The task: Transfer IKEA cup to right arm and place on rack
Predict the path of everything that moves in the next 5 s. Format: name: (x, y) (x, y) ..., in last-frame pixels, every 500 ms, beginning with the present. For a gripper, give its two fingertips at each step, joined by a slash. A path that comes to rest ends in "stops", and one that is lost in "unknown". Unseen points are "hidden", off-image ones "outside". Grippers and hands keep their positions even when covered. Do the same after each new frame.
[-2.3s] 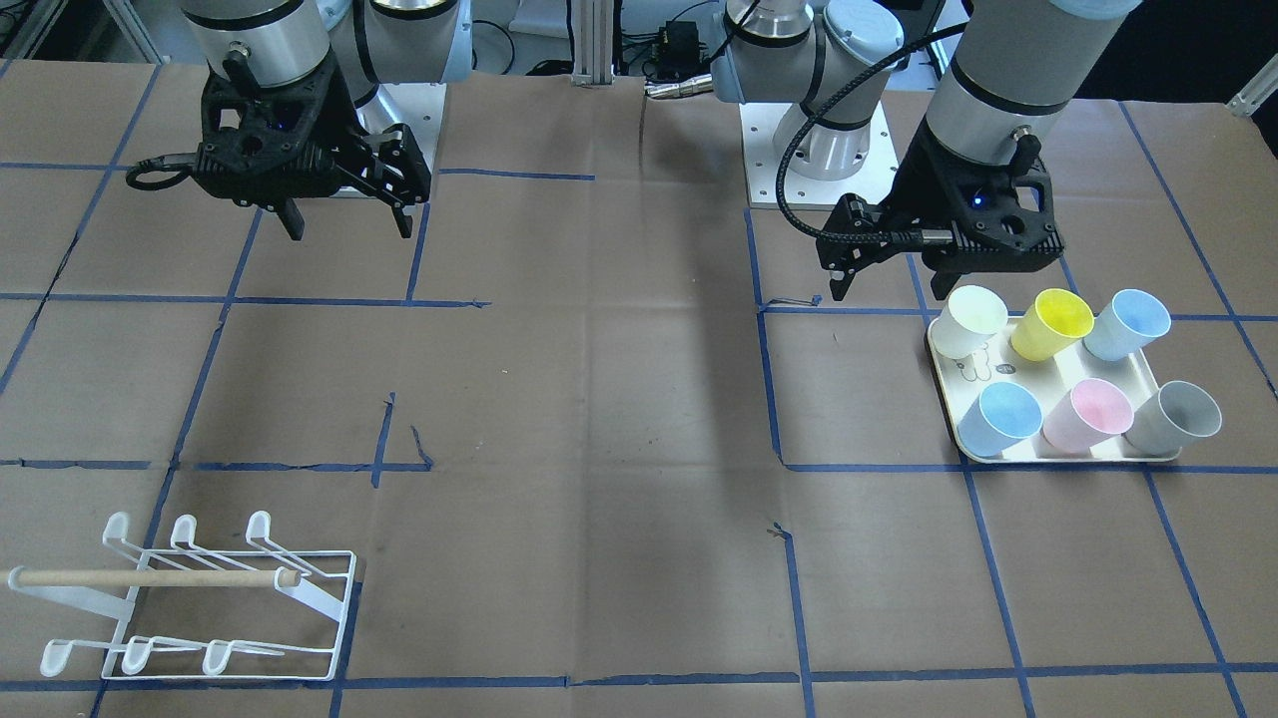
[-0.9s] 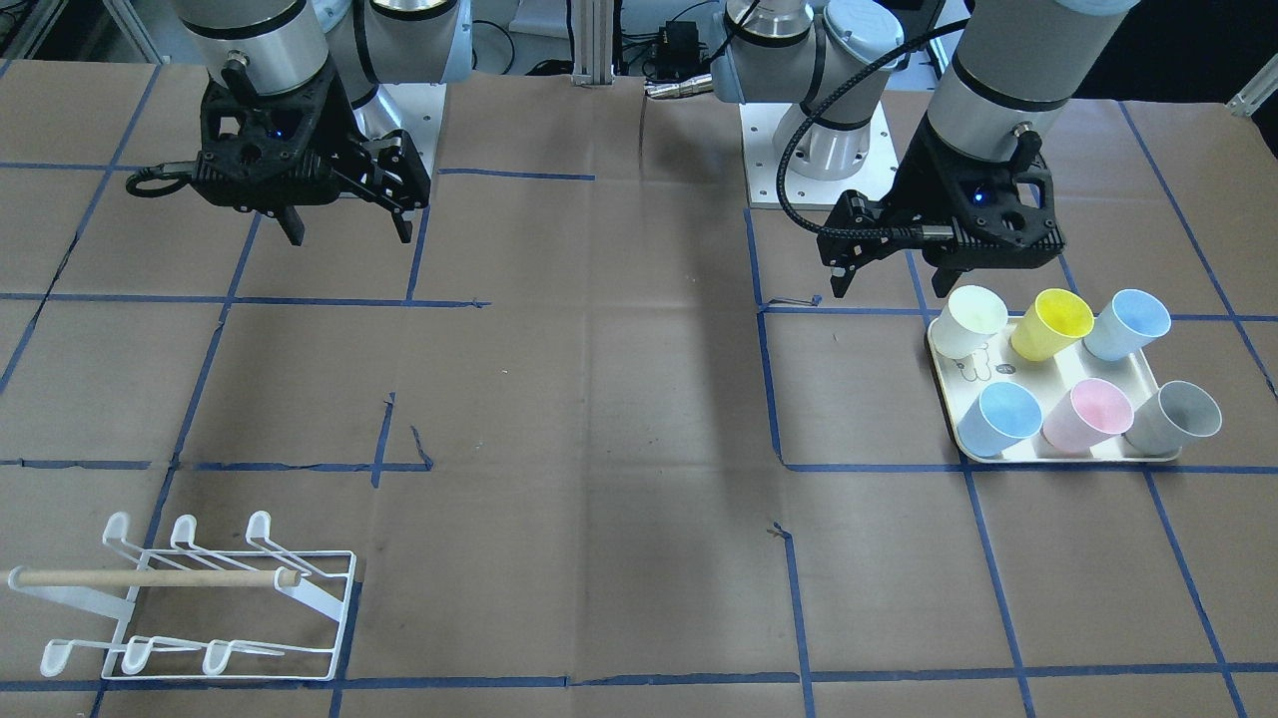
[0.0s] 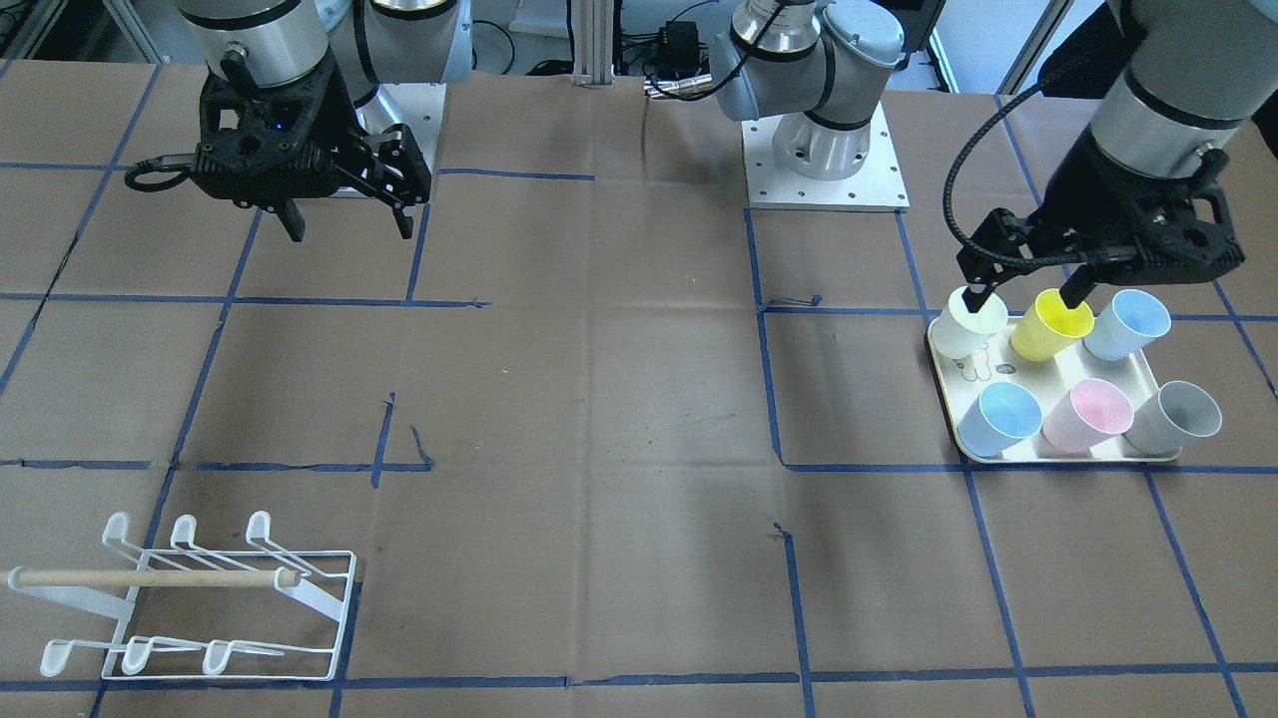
light blue cup: (998, 419) (998, 419) (998, 419) (998, 419) (998, 419) (998, 419) (1003, 421) (1017, 427) (1046, 429) (1069, 429) (1049, 443)
robot's left gripper: (1069, 304)/(981, 308) (1079, 329)/(994, 328) (1052, 371)/(976, 366) (1026, 401)/(955, 396) (1009, 407)/(941, 403) (1009, 404)/(942, 405) (998, 410)/(960, 411) (996, 418)/(994, 418) (1031, 408)/(1029, 408) (1082, 384)/(1079, 384) (1037, 428)/(1035, 427)
robot's right gripper: (405, 233)/(307, 235) (407, 237)/(311, 238) (410, 244)/(313, 245) (439, 274)/(348, 274) (480, 311)/(400, 316) (516, 299)/(455, 318) (527, 274)/(500, 296) (538, 298)/(524, 321) (539, 353)/(530, 372) (536, 390)/(528, 411) (518, 377)/(516, 395)

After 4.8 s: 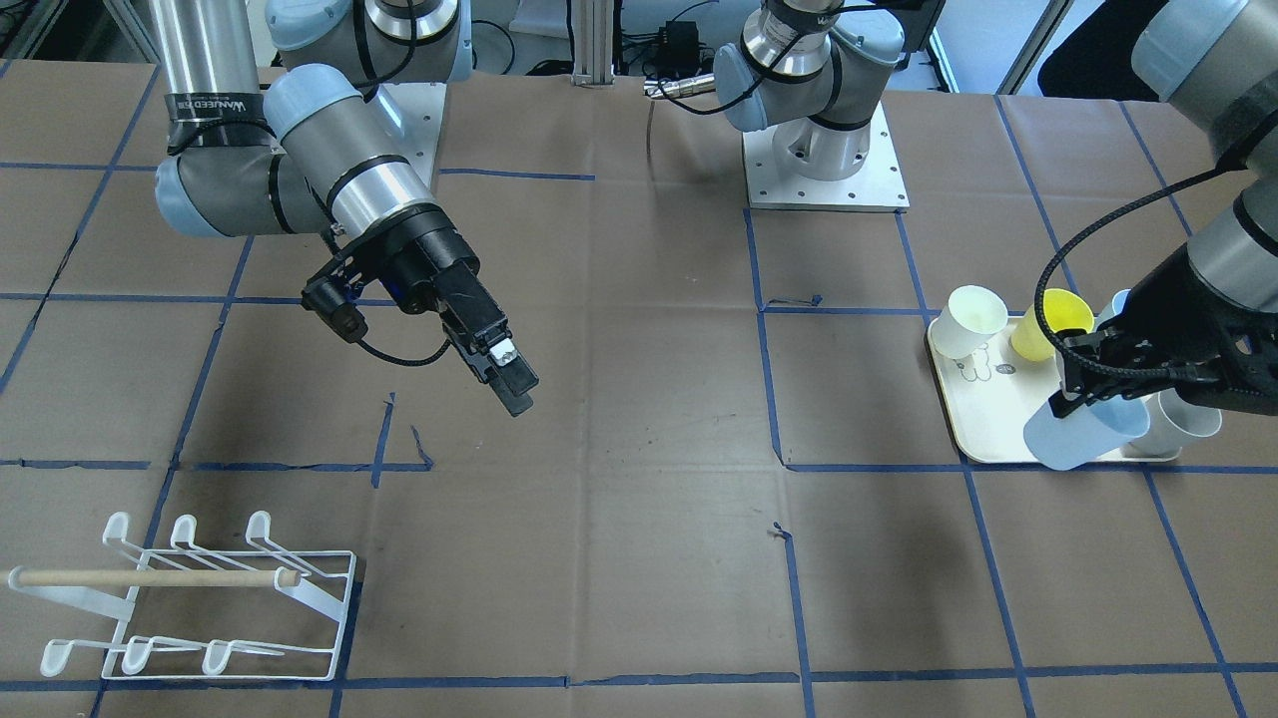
light blue cup: (1084, 429) (988, 469) (891, 508) (797, 452) (703, 397) (646, 364) (632, 359) (618, 353) stops
robot's left gripper: (1060, 407)/(1058, 407) (982, 460)/(980, 459) (869, 466)/(866, 464) (742, 420)/(740, 417) (664, 350)/(663, 348) (611, 314)/(610, 312) stops
robot's right gripper: (530, 387)/(524, 407) (483, 357)/(490, 377) (460, 350)/(471, 371) (440, 363)/(455, 381) (442, 366)/(468, 378) (499, 360)/(515, 367) (523, 359)/(534, 362) (545, 352)/(552, 353) (565, 346)/(571, 348) (580, 356)/(584, 356) (594, 363)/(597, 362)

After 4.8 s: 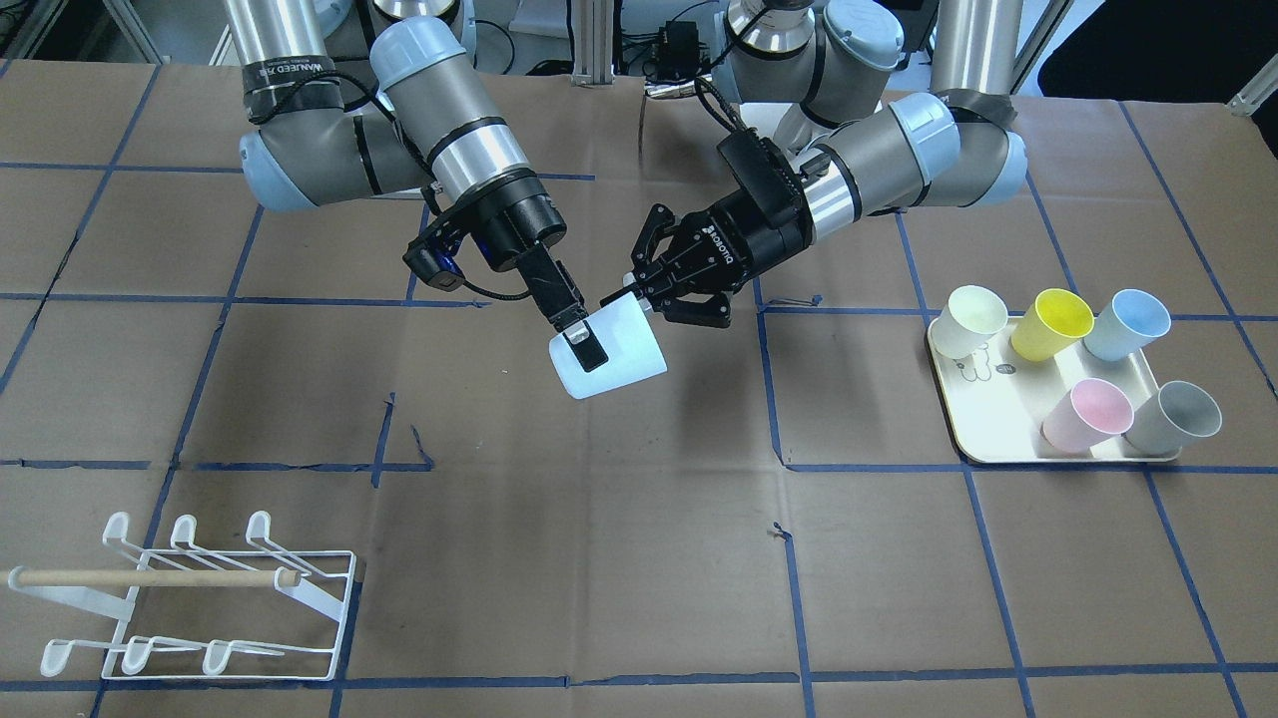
light blue cup: (609, 349) (609, 348) (609, 348) (609, 347) (606, 349) (522, 396) (430, 471) (336, 547) (237, 612) (194, 649) (208, 659)
robot's left gripper: (605, 315)/(604, 313) (605, 315)/(604, 313) (606, 315)/(604, 312) (622, 337)/(600, 300) (669, 356)/(618, 280) (778, 408)/(708, 338) (915, 487)/(824, 451) (973, 457)/(877, 451) (953, 308)/(863, 314) (968, 247)/(885, 255) (1034, 233)/(958, 239)
robot's right gripper: (592, 362)/(595, 361) (598, 364)/(600, 363) (602, 368)/(603, 367) (602, 368)/(603, 366) (595, 375)/(597, 373) (526, 414)/(530, 414) (451, 470)/(429, 480) (364, 556)/(310, 567) (249, 637)/(173, 645) (216, 665)/(128, 675) (223, 677)/(137, 688)

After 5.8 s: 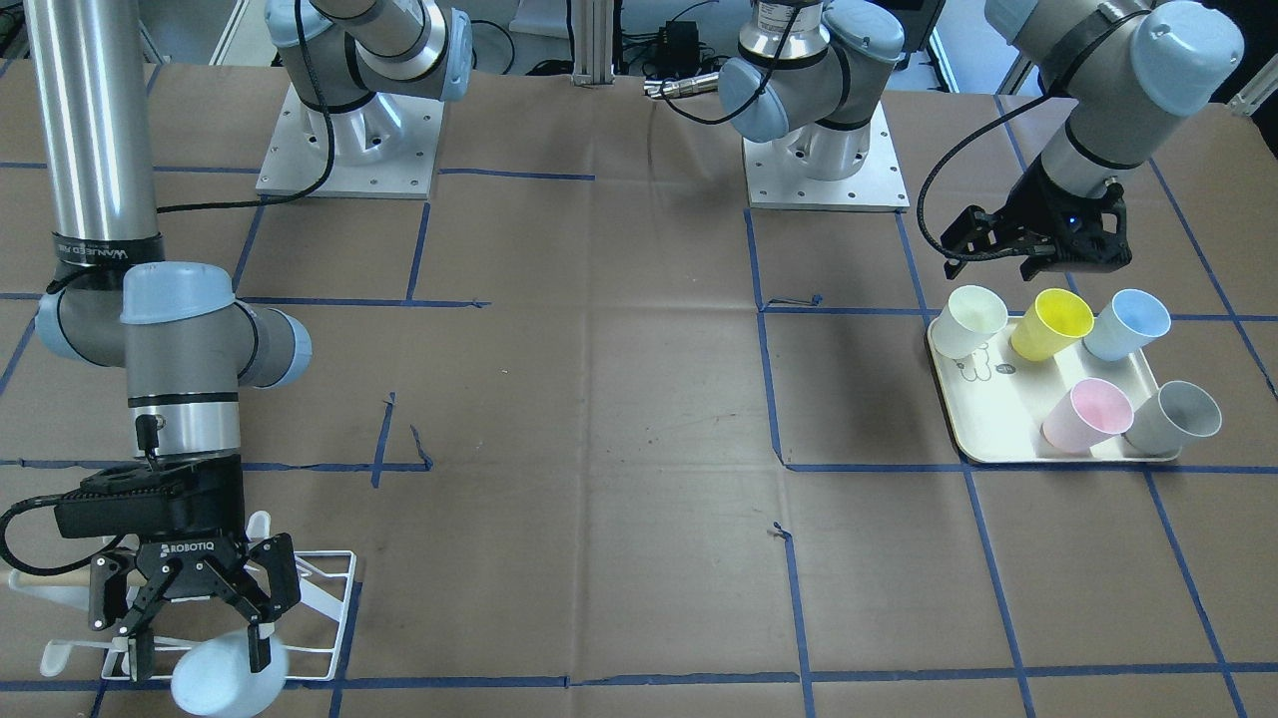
white cup: (968, 321) (968, 321) (968, 321) (968, 321) (972, 322) (983, 325) (1055, 324) (1114, 343) (1083, 438) (946, 429) (808, 419)
robot's left gripper: (1020, 274)/(950, 273) (995, 310)/(930, 308) (991, 313)/(928, 312) (987, 308)/(925, 307) (969, 310)/(933, 309) (962, 310)/(960, 310) (1022, 294)/(1020, 294) (1096, 314)/(1093, 314) (1066, 404)/(1064, 403) (935, 453)/(933, 451) (785, 420)/(783, 418)
robot's right gripper: (251, 666)/(154, 678) (255, 658)/(142, 671) (250, 622)/(123, 640) (254, 493)/(110, 513) (369, 372)/(242, 401) (454, 341)/(360, 378) (471, 335)/(427, 367) (487, 341)/(479, 369) (502, 336)/(510, 359) (528, 331)/(535, 352) (540, 332)/(544, 351)

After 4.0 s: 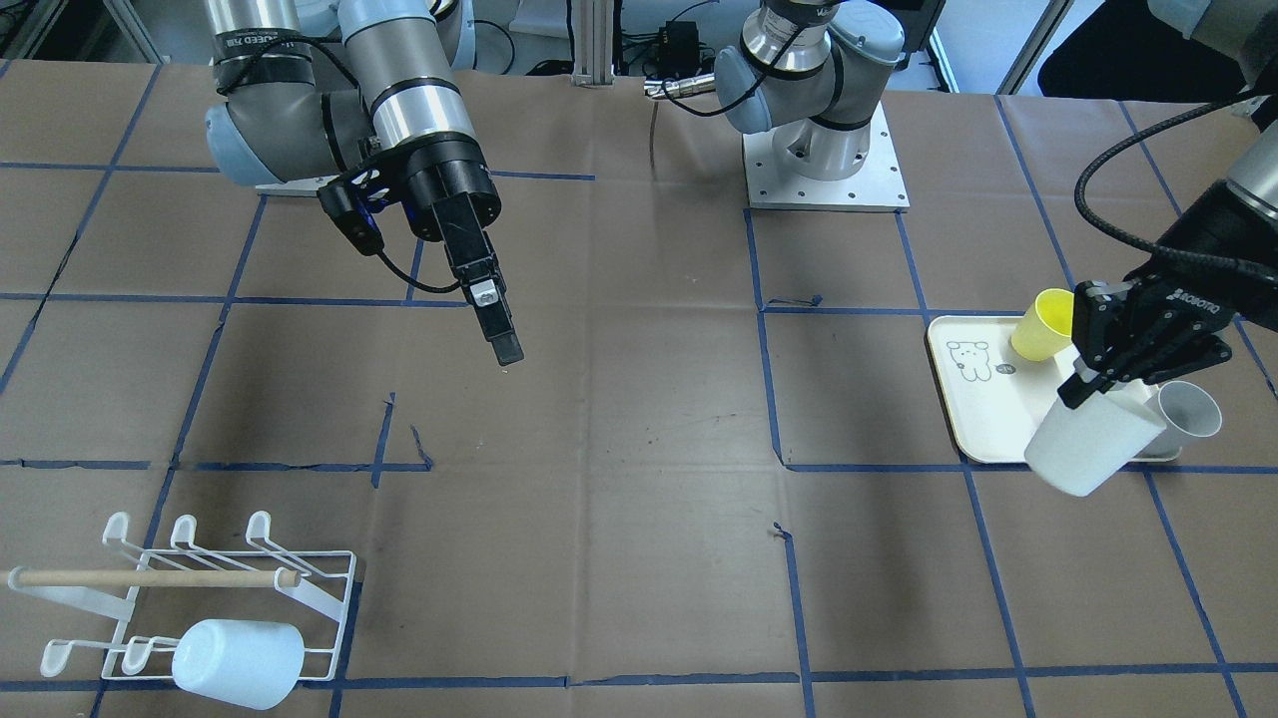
white cup: (1092, 439) (955, 429) (817, 420) (721, 406) (678, 385) (634, 365) (617, 357) (617, 357) (617, 357) (621, 353) (625, 349)
robot's left gripper: (1069, 399)/(1067, 398) (948, 452)/(946, 450) (792, 425)/(790, 424) (679, 342)/(678, 340) (620, 321)/(619, 320) stops
robot's right gripper: (502, 336)/(509, 359) (525, 332)/(532, 353) (540, 331)/(544, 351) (544, 337)/(549, 352) (547, 345)/(555, 355) (550, 353)/(557, 360) (562, 369)/(567, 372) (590, 371)/(589, 373) (596, 374)/(594, 374) (600, 378)/(598, 378) (608, 375)/(604, 375)

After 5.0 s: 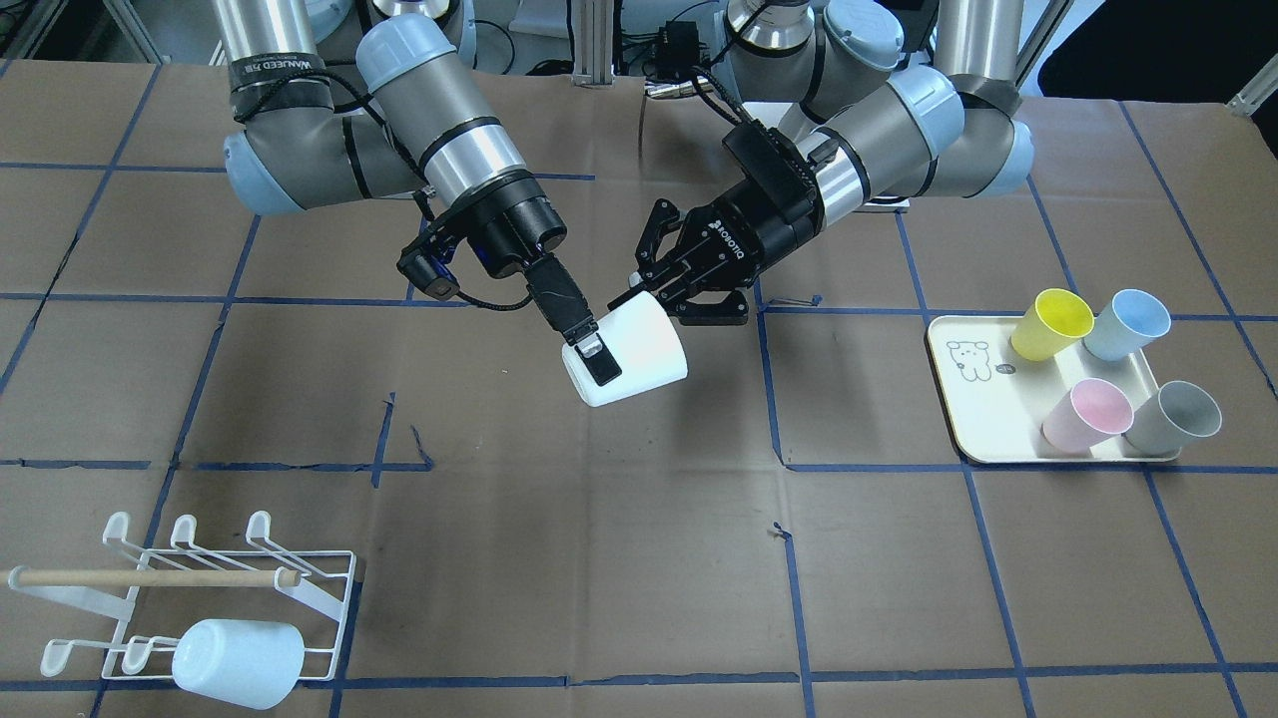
white cup: (625, 349) (625, 349) (625, 349) (527, 391) (393, 449) (259, 506) (128, 586) (24, 663) (27, 668) (29, 672) (51, 672)
robot's left gripper: (618, 324)/(612, 316) (640, 344)/(602, 288) (675, 348)/(617, 269) (800, 399)/(725, 328) (914, 469)/(825, 432) (956, 481)/(869, 470) (937, 379)/(843, 379) (930, 288)/(836, 288) stops
robot's right gripper: (607, 375)/(604, 375) (610, 373)/(606, 373) (608, 373)/(604, 374) (583, 399)/(582, 399) (471, 461)/(455, 469) (294, 518)/(256, 529) (132, 579)/(58, 590) outside outside outside (39, 688)/outside

